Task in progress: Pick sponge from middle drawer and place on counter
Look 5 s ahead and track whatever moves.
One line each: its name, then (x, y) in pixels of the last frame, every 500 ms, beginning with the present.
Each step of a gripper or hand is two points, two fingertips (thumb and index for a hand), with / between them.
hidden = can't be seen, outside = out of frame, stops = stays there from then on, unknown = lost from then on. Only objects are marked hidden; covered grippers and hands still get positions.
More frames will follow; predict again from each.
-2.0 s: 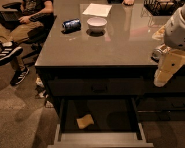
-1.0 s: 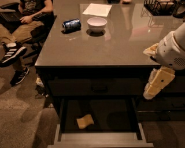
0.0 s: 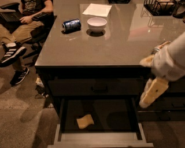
robot gripper: (142, 106)/(140, 63) (132, 122)/(131, 82) (126, 130)/(126, 91) (117, 135)/(120, 101) (109, 139)/(114, 108) (120, 136)/(124, 105) (161, 134)/(164, 99) (170, 135)/(172, 98) (157, 136)/(158, 100) (138, 137)/(138, 101) (128, 136)/(128, 102)
human hand on the left: (20, 19)/(21, 22) (20, 19)/(21, 22) outside outside outside (15, 10)/(15, 14) (21, 19)/(21, 22) stops

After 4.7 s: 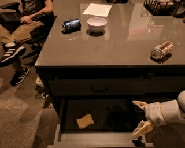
yellow sponge: (85, 121) (85, 121) (85, 121) (85, 121) (85, 121) (85, 121) (85, 121) (85, 121) (86, 121) (86, 121) (89, 121)
robot gripper: (133, 137)/(133, 102) (126, 136)/(126, 103) (116, 135)/(117, 104) (104, 134)/(107, 105) (99, 133)/(102, 106) (97, 133)/(100, 106) (92, 132)/(95, 107) (87, 132)/(91, 107) (85, 130)/(89, 110) (85, 127)/(87, 113) (87, 126)/(90, 114)

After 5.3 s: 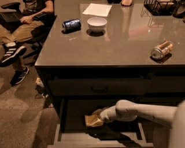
yellow sponge: (92, 120) (98, 117) (99, 116) (101, 114) (109, 106) (115, 99) (117, 96) (123, 83) (124, 68) (120, 53) (116, 38)
robot gripper: (90, 125)/(92, 114) (96, 122)/(97, 110) (97, 121)/(98, 109) (99, 119)/(100, 106) (107, 112)/(108, 98) (113, 106)/(114, 91) (114, 103)/(116, 88) (120, 90)/(121, 75) (121, 75)/(123, 60) (117, 61)/(119, 44) (113, 46)/(115, 28)

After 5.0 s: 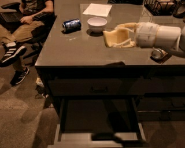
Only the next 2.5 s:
yellow sponge: (116, 38) (112, 34) (109, 36) (107, 38) (107, 41) (107, 45)
robot gripper: (113, 46)/(115, 28) (109, 41)/(111, 25) (105, 42)/(107, 27) (103, 44)/(105, 29) (106, 47)/(110, 21) (108, 51)/(114, 13)

